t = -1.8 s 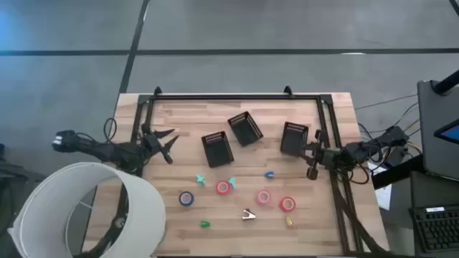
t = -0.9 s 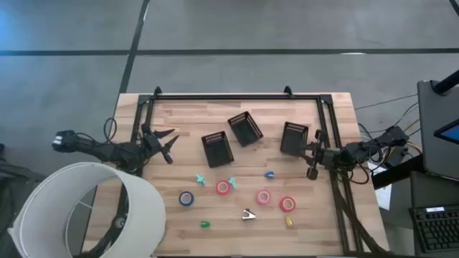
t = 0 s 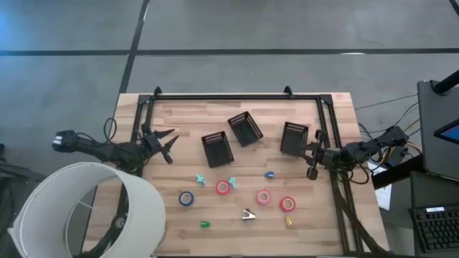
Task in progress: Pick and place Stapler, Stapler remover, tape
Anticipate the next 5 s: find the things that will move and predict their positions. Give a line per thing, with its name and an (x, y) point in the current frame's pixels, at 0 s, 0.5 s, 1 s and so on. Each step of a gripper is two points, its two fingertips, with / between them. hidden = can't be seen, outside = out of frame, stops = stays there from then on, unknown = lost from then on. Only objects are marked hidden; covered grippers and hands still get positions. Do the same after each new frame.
robot's left gripper: (174, 130)/(178, 136) (174, 130)/(178, 136) (174, 130)/(178, 136) (174, 130)/(178, 136) (174, 130)/(178, 136) (174, 130)/(178, 136) (175, 131)/(179, 136) (180, 140)/(181, 147) (185, 144)/(186, 150) stops
robot's right gripper: (293, 153)/(294, 149) (293, 152)/(294, 149) (293, 153)/(294, 149) (293, 152)/(294, 149) (293, 153)/(294, 149) (293, 153)/(294, 150) (296, 156)/(296, 152) (294, 152)/(294, 145) (279, 168)/(280, 160) (268, 179)/(269, 172) (267, 178)/(268, 170)

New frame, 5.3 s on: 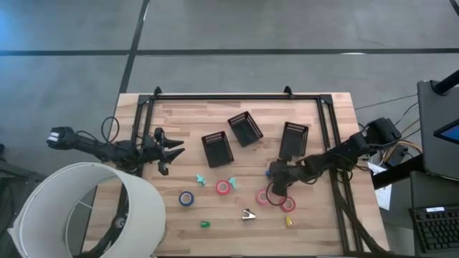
blue mini stapler: (269, 175) (267, 177) (241, 164) (216, 151) hidden hidden hidden (219, 153) (219, 153) hidden hidden
robot's left gripper: (185, 143)/(186, 149) (185, 143)/(186, 149) (185, 143)/(186, 149) (185, 144)/(186, 150) (185, 145)/(187, 151) (186, 145)/(187, 151) (186, 146)/(187, 151) (190, 143)/(192, 149) (201, 141)/(205, 146) (209, 151)/(211, 156) (210, 184)/(208, 191)
robot's right gripper: (269, 176)/(270, 169) (266, 178)/(267, 176) (236, 154)/(237, 152) (215, 150)/(215, 148) (212, 148)/(213, 143) (214, 148)/(215, 141) (216, 152)/(216, 144) (209, 151)/(209, 143) (210, 152)/(210, 143) (216, 150)/(217, 142) (226, 156)/(227, 147)

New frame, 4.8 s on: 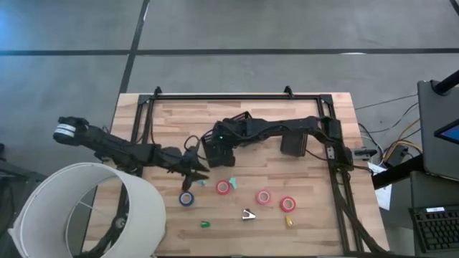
robot's left gripper: (210, 171)/(209, 177) (209, 202)/(206, 208) (214, 223)/(210, 230) (212, 221)/(210, 228) (211, 221)/(209, 227) (206, 217)/(204, 224) (209, 216)/(209, 219) (224, 168)/(224, 172) (218, 142)/(219, 145) (217, 136)/(220, 143) (230, 144)/(232, 152)
robot's right gripper: (219, 151)/(220, 142) (234, 164)/(235, 155) (245, 174)/(244, 164) (249, 174)/(247, 164) stops

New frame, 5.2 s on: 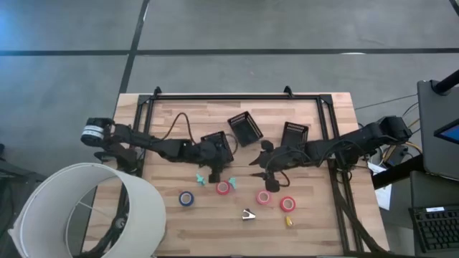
robot's left gripper: (232, 157)/(233, 165) (232, 168)/(231, 176) (232, 167)/(231, 175) (235, 164)/(233, 173) (236, 164)/(235, 172) (237, 164)/(235, 172) (237, 164)/(235, 172) (236, 174)/(233, 183) (224, 165)/(224, 174) (206, 153)/(208, 161) (202, 154)/(205, 162)
robot's right gripper: (251, 175)/(250, 166) (266, 198)/(266, 190) (293, 229)/(298, 222) (290, 228)/(297, 222) (288, 225)/(295, 220) (286, 222)/(293, 218) (287, 222)/(289, 220) (260, 207)/(261, 204) (248, 171)/(248, 168) (221, 155)/(221, 153) (222, 152)/(222, 148)

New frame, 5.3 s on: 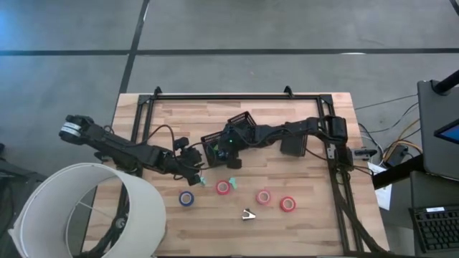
teal staple remover: (201, 180) (201, 180) hidden (201, 180) (201, 180) (201, 180) (203, 182) (216, 176) (228, 164) (239, 143) (246, 125)
robot's left gripper: (203, 154)/(205, 162) (210, 148)/(214, 156) (216, 168)/(217, 176) (203, 175)/(201, 184) (200, 172)/(197, 180) (201, 174)/(199, 181) (204, 178)/(202, 185) (213, 179)/(213, 180) (232, 154)/(232, 156) (241, 129)/(242, 131) (245, 122)/(246, 124)
robot's right gripper: (222, 152)/(222, 146) (221, 154)/(221, 146) (230, 161)/(231, 153) (247, 194)/(245, 186) (248, 203)/(247, 196) (246, 204)/(245, 196) (247, 203)/(245, 196) (255, 203)/(254, 196) (269, 199)/(268, 191) (272, 191)/(272, 184) (271, 191)/(271, 183)

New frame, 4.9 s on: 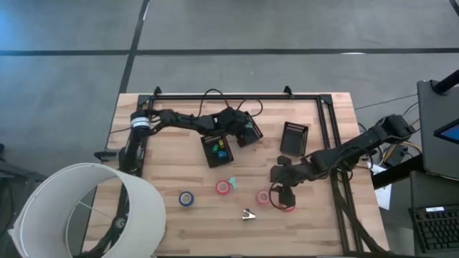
robot's left gripper: (246, 124)/(247, 126) (239, 118)/(241, 122) (242, 126)/(244, 132) (231, 168)/(229, 174) (234, 183)/(231, 189) (236, 183)/(232, 190) (242, 183)/(236, 192) (240, 180)/(234, 188) (238, 182)/(234, 186) (238, 183)/(236, 184) (250, 160)/(249, 162)

